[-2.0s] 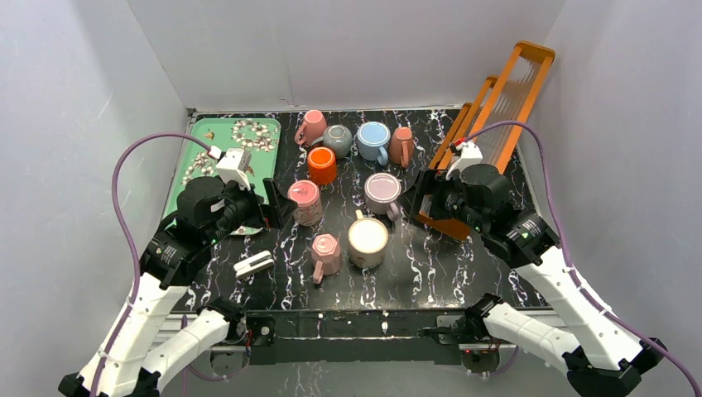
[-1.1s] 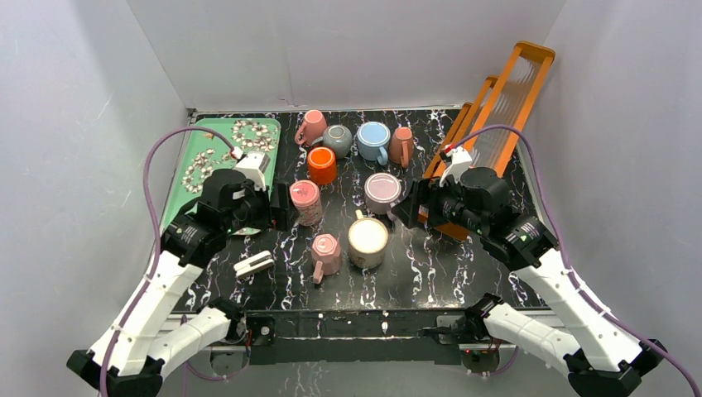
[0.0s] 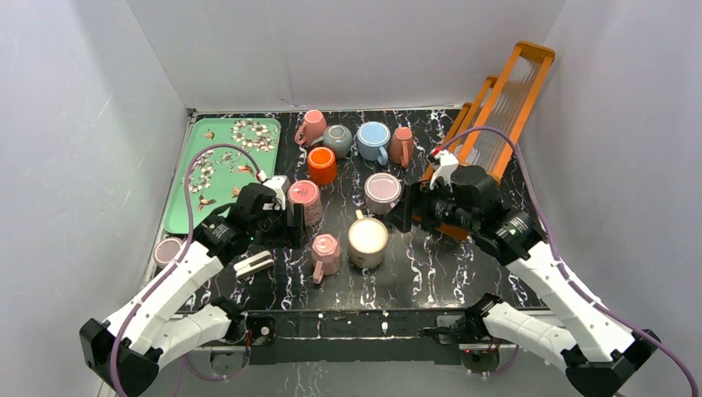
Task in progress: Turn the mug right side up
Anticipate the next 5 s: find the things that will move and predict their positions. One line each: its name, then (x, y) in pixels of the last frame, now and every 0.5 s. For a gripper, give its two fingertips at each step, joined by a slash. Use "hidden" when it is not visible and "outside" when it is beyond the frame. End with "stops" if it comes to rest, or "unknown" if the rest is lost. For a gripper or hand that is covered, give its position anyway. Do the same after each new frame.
pink faceted mug: (326, 256) (326, 256) (326, 256) (326, 256) (326, 256) hidden hidden hidden hidden hidden (321, 200)
robot's left gripper: (283, 237)/(307, 241) (251, 211)/(286, 213) (225, 208)/(261, 208) (214, 213)/(250, 212) (209, 213)/(246, 212) (207, 213)/(244, 212) (206, 212)/(243, 211) (206, 213)/(243, 212) (208, 214)/(245, 213) (229, 215)/(263, 216) (258, 213)/(284, 214)
robot's right gripper: (384, 216)/(410, 211) (351, 235)/(373, 235) (326, 265)/(348, 269) (311, 266)/(332, 269) (311, 261)/(329, 262) (325, 259)/(337, 259) (325, 257)/(336, 256) (327, 254)/(334, 254) (326, 254)/(332, 253) (332, 251)/(339, 250) (324, 225)/(330, 225)

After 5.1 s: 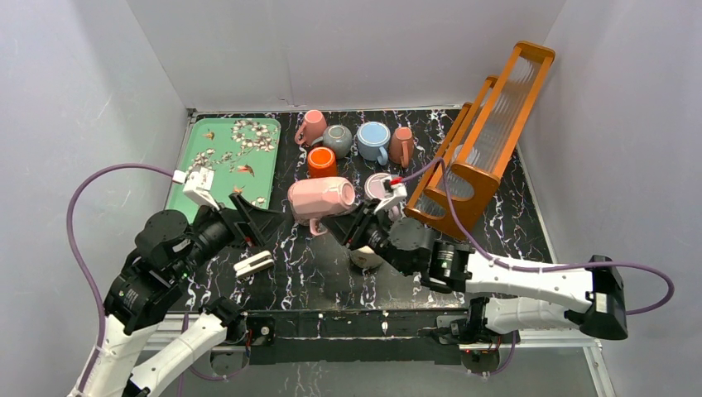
pink faceted mug: (321, 200) (317, 188) (315, 187) (321, 186) (321, 188) (323, 188) (308, 182) (278, 162) (262, 138) (251, 124) (258, 124)
robot's left gripper: (267, 214)/(289, 215) (296, 213)/(306, 216) (310, 210)/(311, 214) (315, 211)/(315, 216) (322, 216)/(322, 219) (321, 221)/(321, 222) (310, 211)/(312, 212) (271, 185)/(274, 185) (261, 159)/(264, 159) (246, 141)/(249, 140) (255, 139)/(257, 139)
robot's right gripper: (323, 218)/(328, 218) (317, 210)/(319, 209) (313, 211)/(314, 209) (319, 213)/(319, 211) (319, 213)/(319, 211) (320, 215)/(320, 213) (330, 221)/(337, 213) (330, 245)/(350, 234) (336, 258)/(362, 242) (341, 253)/(367, 235) (338, 251)/(365, 233)

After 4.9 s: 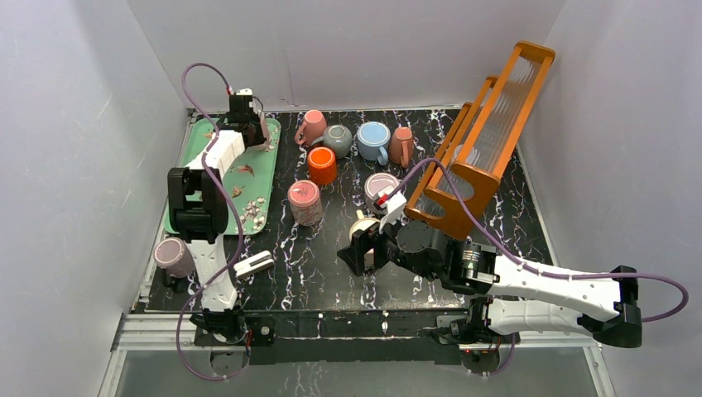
robot's left gripper: (254, 139)/(257, 139) (260, 132)/(263, 131) (256, 134)/(271, 131) (246, 128)/(273, 120) (261, 177)/(286, 171) (275, 209)/(297, 211) (282, 215)/(302, 218) stops
robot's right gripper: (338, 251)/(365, 233) (339, 247)/(367, 229) (342, 247)/(370, 230) (353, 244)/(385, 232) (353, 246)/(385, 233) (368, 210)/(395, 205) (384, 199)/(400, 195) (386, 205)/(402, 200) (383, 212)/(398, 206) (380, 210)/(389, 206) (380, 206)/(386, 204)

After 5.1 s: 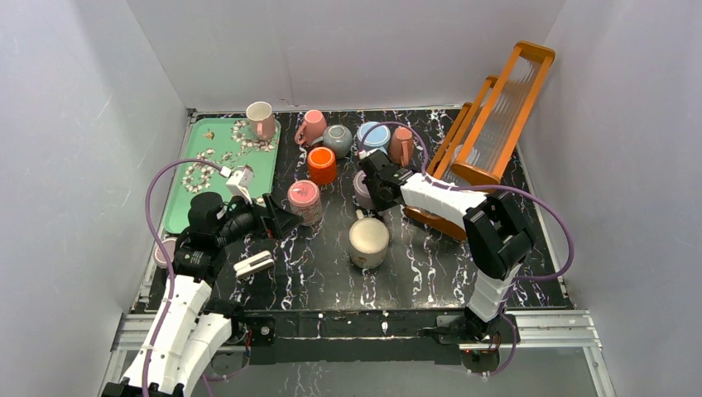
lilac textured mug: (372, 190) (368, 187) (364, 188) (356, 187) (343, 191) (334, 183) (327, 166) (316, 147) (305, 140) (304, 139) (318, 140)
robot's left gripper: (283, 214)/(303, 220) (281, 214)/(302, 219) (275, 198)/(297, 198) (277, 192)/(298, 191) (284, 192)/(302, 191) (290, 187)/(305, 186) (291, 186)/(302, 177) (303, 179)/(304, 166) (322, 179)/(323, 165) (323, 168)/(324, 158) (327, 166)/(327, 161)
robot's right gripper: (380, 206)/(385, 204) (375, 202)/(381, 200) (369, 187)/(374, 186) (364, 181)/(370, 180) (353, 186)/(358, 186) (351, 175)/(355, 176) (348, 161)/(350, 164) (342, 145)/(343, 149) (330, 141)/(331, 146) (327, 141)/(327, 145) (327, 160)/(327, 163)

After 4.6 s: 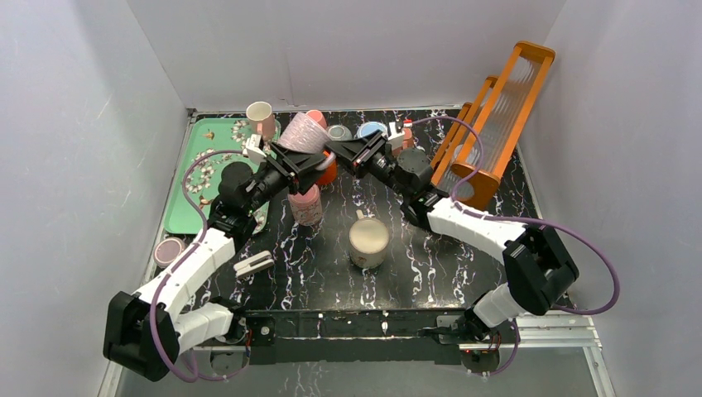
lilac textured mug: (304, 138) (324, 141) (331, 145) (311, 141) (267, 128) (236, 124) stops
robot's left gripper: (325, 168)/(325, 158) (328, 166)/(328, 162) (330, 169)/(330, 167) (314, 165)/(316, 164) (274, 152)/(277, 151) (227, 149)/(230, 148) (222, 145)/(225, 144) (231, 142)/(234, 141) (231, 134)/(238, 131) (209, 129)/(234, 118) (227, 171)/(255, 160)
robot's right gripper: (326, 144)/(327, 148) (329, 163)/(329, 167) (331, 170)/(332, 173) (341, 183)/(345, 186) (351, 195)/(366, 196) (362, 208)/(380, 205) (361, 211)/(380, 207) (360, 210)/(380, 206) (360, 210)/(380, 207) (363, 206)/(387, 206) (364, 197)/(391, 199)

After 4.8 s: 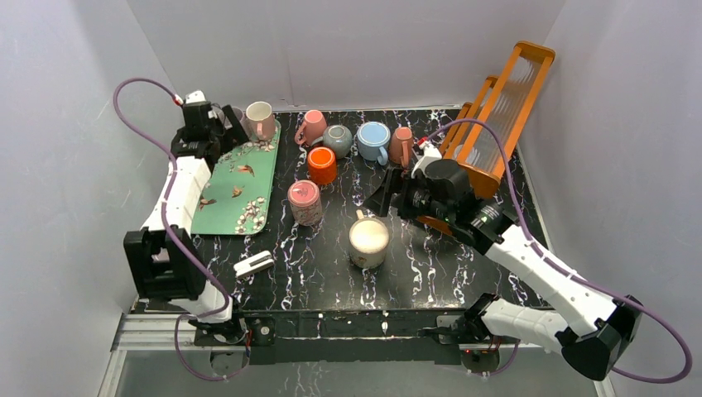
cream floral mug: (367, 241) (367, 242) (367, 243) (367, 245) (369, 246) (370, 248) (368, 249) (361, 248) (354, 247) (341, 246) (333, 248)
robot's left gripper: (214, 150)/(242, 137) (252, 188)/(277, 181) (287, 214)/(307, 214) (286, 214)/(307, 218) (282, 215)/(305, 218) (280, 214)/(303, 218) (279, 214)/(302, 218) (281, 215)/(302, 218) (295, 213)/(310, 215) (309, 202)/(317, 208) (326, 205)/(327, 219)
robot's right gripper: (365, 201)/(391, 202) (362, 200)/(391, 200) (357, 211)/(384, 209) (348, 226)/(370, 222) (340, 232)/(362, 224) (346, 233)/(362, 225) (350, 230)/(355, 227) (347, 226)/(352, 223) (348, 233)/(352, 230) (338, 231)/(341, 228) (336, 229)/(338, 226)

